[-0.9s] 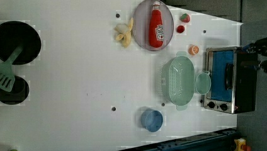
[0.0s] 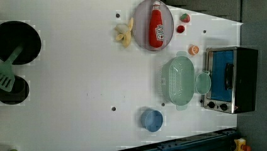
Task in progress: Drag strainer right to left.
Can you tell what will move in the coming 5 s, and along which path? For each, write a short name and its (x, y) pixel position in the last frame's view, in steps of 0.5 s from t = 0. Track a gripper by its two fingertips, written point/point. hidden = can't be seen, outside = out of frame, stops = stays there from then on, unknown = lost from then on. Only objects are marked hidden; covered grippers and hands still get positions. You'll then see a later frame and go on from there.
green oval strainer: (177, 81) (177, 81) (177, 81) (177, 81) (172, 81) (164, 79) (151, 81) (145, 81) (133, 79) (121, 77) (112, 76)
black robot gripper: outside outside outside (171, 68)/(173, 86) (164, 71)/(165, 91) (155, 70)/(157, 90) (140, 73)/(143, 94) (134, 68)/(135, 90) (118, 66)/(120, 88) (108, 63)/(109, 87) (95, 61)/(96, 85)

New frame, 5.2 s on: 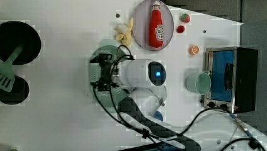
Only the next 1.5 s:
green oval strainer: (109, 76) (101, 81) stops
black robot gripper: (90, 61)/(91, 84) (85, 73)/(88, 95) (145, 69)/(151, 92) (205, 65)/(213, 89)

